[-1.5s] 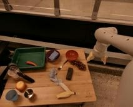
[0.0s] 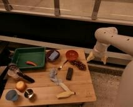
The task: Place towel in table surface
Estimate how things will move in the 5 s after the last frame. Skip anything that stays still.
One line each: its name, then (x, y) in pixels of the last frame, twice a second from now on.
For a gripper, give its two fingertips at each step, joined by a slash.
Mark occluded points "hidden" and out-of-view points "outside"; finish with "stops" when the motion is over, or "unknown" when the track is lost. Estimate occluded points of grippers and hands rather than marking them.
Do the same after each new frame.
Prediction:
robot's right gripper: (89, 61)/(105, 64) (89, 61)/(105, 64) (89, 62)/(105, 63) (77, 62)/(93, 61) (70, 63)/(85, 61) (68, 64)/(83, 62) (55, 68)/(69, 64) (49, 71)/(63, 68) (48, 72)/(62, 69) (49, 76)/(62, 75) (48, 77)/(58, 76)

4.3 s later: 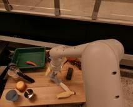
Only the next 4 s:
crumpled gray towel: (54, 77) (54, 77) (53, 80) (50, 76) (47, 73) (46, 71) (49, 78) (52, 80) (52, 81)
robot's right gripper: (48, 75)/(61, 73) (48, 77)/(60, 76) (49, 78)/(54, 77) (50, 76)/(50, 76) (46, 70)/(47, 70) (44, 68)/(45, 68) (47, 74)/(48, 74) (48, 78)/(53, 77) (47, 79)/(54, 77)

